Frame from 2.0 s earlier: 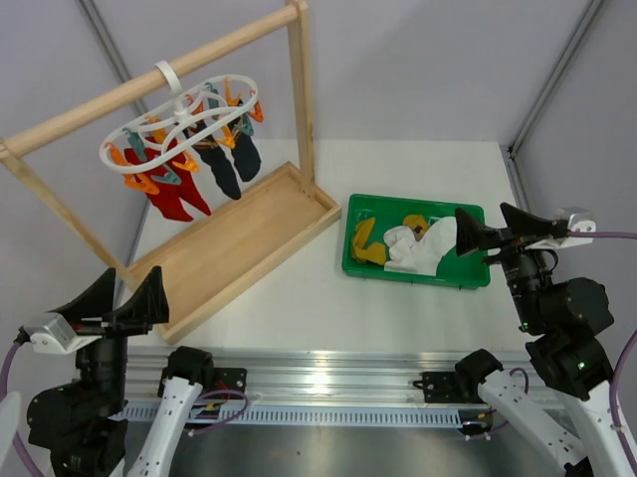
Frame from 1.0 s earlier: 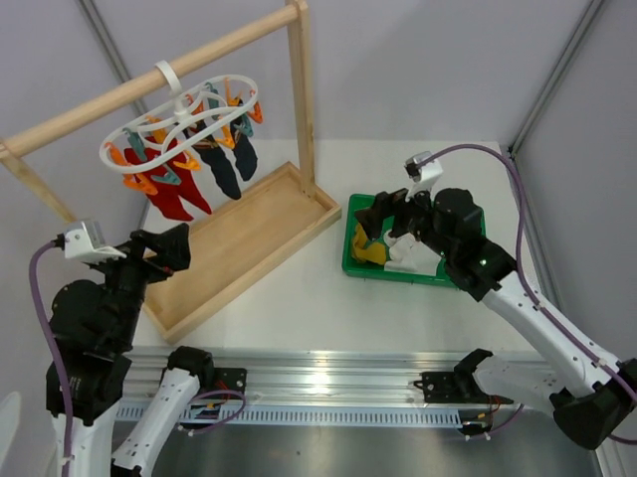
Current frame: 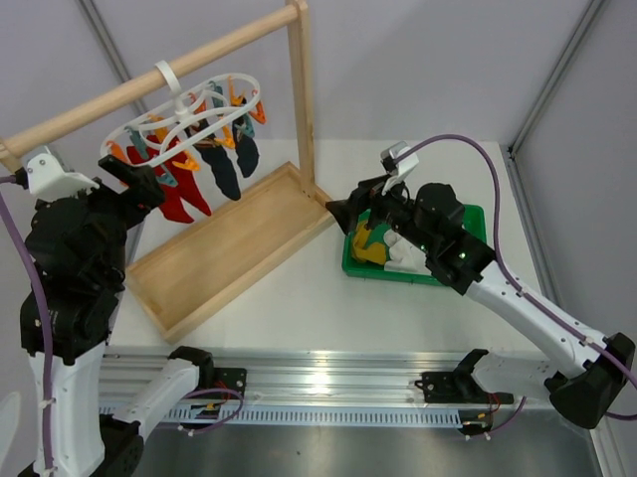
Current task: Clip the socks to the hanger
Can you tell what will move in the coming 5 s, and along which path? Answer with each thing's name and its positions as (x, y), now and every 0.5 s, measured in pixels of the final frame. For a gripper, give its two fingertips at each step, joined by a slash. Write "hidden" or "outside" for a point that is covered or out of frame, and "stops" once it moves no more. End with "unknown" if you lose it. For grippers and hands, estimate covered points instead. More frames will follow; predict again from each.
robot's left gripper: (109, 191)/(147, 167) (101, 196)/(138, 173) (106, 185)/(139, 166) (107, 187)/(140, 169) (105, 196)/(138, 178) (114, 185)/(143, 170) (115, 180)/(142, 165) (107, 177)/(132, 162) (101, 178)/(127, 163) (102, 175)/(127, 164) (108, 176)/(133, 165)
robot's right gripper: (327, 203)/(358, 183) (335, 210)/(366, 189) (335, 212)/(365, 192) (335, 214)/(365, 194) (335, 214)/(365, 194) (335, 216)/(365, 197) (335, 216)/(365, 197) (335, 217)/(365, 197) (334, 219)/(363, 199) (333, 221)/(361, 200) (325, 227)/(350, 201)

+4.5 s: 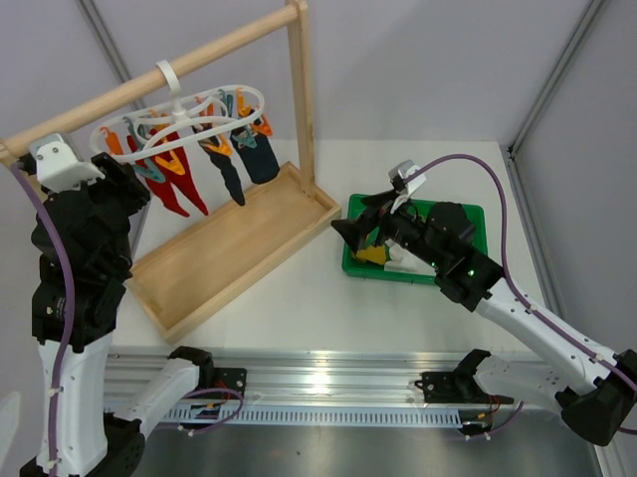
robot's left gripper: (102, 175)/(127, 164) (108, 176)/(133, 165) (120, 177)/(147, 166) (121, 180)/(149, 168) (120, 182)/(149, 170) (124, 185)/(152, 174) (125, 181)/(149, 170) (116, 180)/(140, 168) (114, 179)/(138, 167) (117, 179)/(140, 167) (121, 184)/(145, 173)
robot's right gripper: (333, 221)/(361, 200) (325, 227)/(349, 201) (244, 208)/(265, 177) (189, 190)/(208, 159) (171, 179)/(189, 152) (175, 170)/(187, 151) (177, 167)/(187, 152) (183, 165)/(189, 157) (190, 163)/(194, 156) (182, 166)/(191, 145) (175, 171)/(182, 149)

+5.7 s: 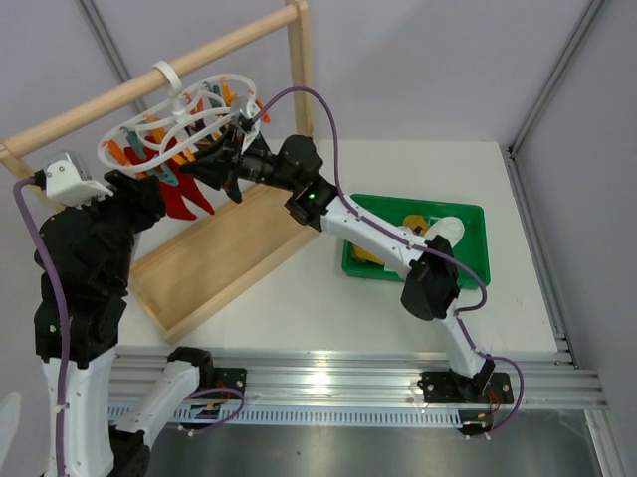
white round clip hanger: (178, 123) (176, 124) (176, 125) (179, 124) (187, 119) (192, 117) stops
white sock: (426, 248) (426, 248) (426, 248) (426, 248) (426, 248) (426, 248) (426, 248) (426, 250) (426, 248) (415, 219) (354, 203)
robot's left gripper: (131, 186)/(154, 176) (132, 182)/(147, 174) (134, 179)/(143, 174) (140, 177)/(149, 173) (152, 182)/(161, 177) (154, 189)/(161, 183) stops
robot's right gripper: (179, 167)/(181, 161) (183, 169)/(185, 163) (186, 169)/(188, 163) (203, 175)/(214, 149) (245, 187)/(265, 161) (348, 177)/(381, 172) (400, 206)/(429, 212) (441, 227)/(460, 237) (445, 228)/(453, 234) (440, 213)/(440, 213) (359, 183)/(359, 183)

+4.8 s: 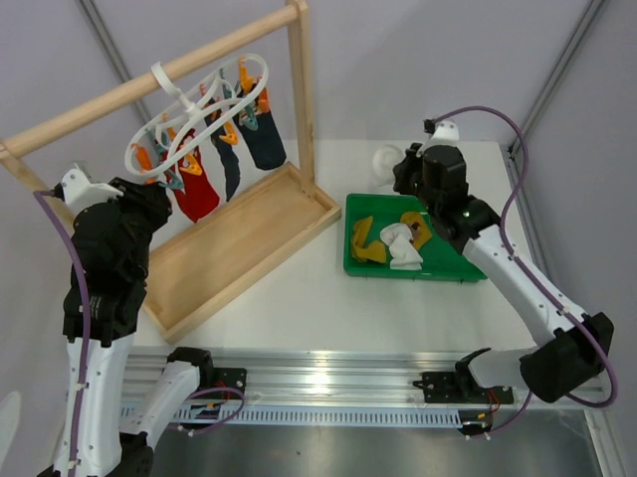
white sock: (389, 167) (306, 261) (327, 278) (324, 280) (320, 282) (312, 278) (295, 268) (269, 257) (238, 246) (209, 236) (204, 235)
robot's right gripper: (396, 168)/(396, 168) (298, 238)/(298, 238) (325, 268)/(349, 268) (296, 269)/(317, 254) (300, 290)/(316, 275) (309, 276)/(312, 274) (303, 278)/(303, 278) (243, 229)/(243, 229) (207, 214)/(207, 214) (193, 217)/(193, 217) (185, 218)/(185, 218)

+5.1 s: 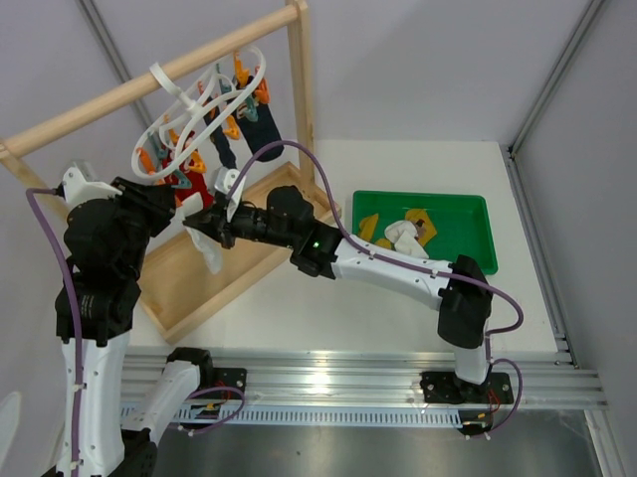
white round clip hanger: (198, 113) (198, 113) (198, 113) (198, 113) (192, 118) (187, 122) stops
white sock: (203, 235) (200, 236) (201, 234) (200, 230) (200, 231) (186, 228) (175, 228) (171, 229) (172, 229) (173, 229) (165, 221)
robot's left gripper: (165, 192)/(170, 186) (165, 192)/(170, 186) (165, 192)/(171, 186) (164, 192)/(170, 187) (161, 199)/(172, 189) (151, 217)/(177, 194) (102, 226)/(136, 200) (108, 230)/(145, 208) (125, 225)/(162, 206) (140, 212)/(175, 197) (152, 187)/(175, 175)
robot's right gripper: (184, 221)/(184, 221) (182, 217)/(182, 217) (183, 214)/(183, 214) (184, 210)/(184, 210) (183, 208)/(183, 208) (179, 215)/(185, 200) (205, 223)/(220, 191) (204, 191)/(221, 159) (181, 184)/(196, 152) (182, 172)/(186, 163) (180, 181)/(184, 172)

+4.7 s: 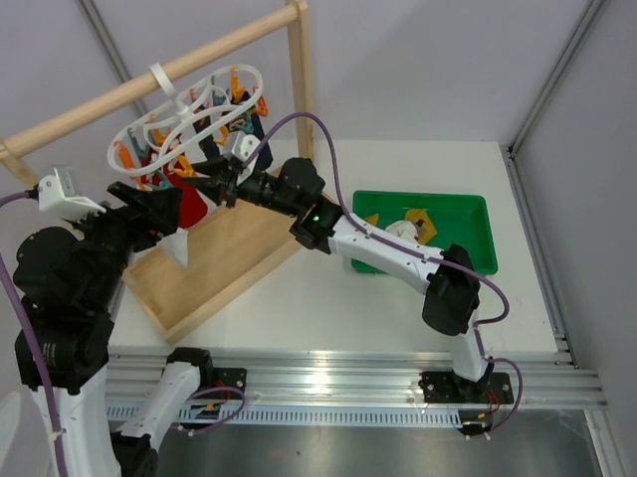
white round clip hanger: (185, 120) (183, 122) (180, 121) (186, 118) (199, 112) (196, 116) (193, 119) (194, 119) (190, 121) (187, 124) (186, 124)
white sock: (169, 230) (162, 216) (158, 220) (157, 214) (168, 208) (165, 206) (162, 213) (166, 220) (158, 215) (167, 226) (159, 223)
robot's left gripper: (147, 202)/(178, 187) (156, 176)/(170, 168) (162, 166)/(173, 159) (168, 161)/(168, 161) (170, 158)/(170, 158) (166, 157)/(166, 157) (169, 156)/(169, 156) (170, 156)/(170, 156) (164, 160)/(179, 156) (153, 173)/(183, 156) (157, 171)/(180, 157)
robot's right gripper: (182, 179)/(186, 169) (178, 182)/(183, 172) (175, 180)/(180, 171) (177, 181)/(182, 172) (187, 191)/(198, 168) (190, 172)/(199, 148) (185, 186)/(191, 165) (184, 184)/(188, 169) (184, 179)/(185, 174) stops

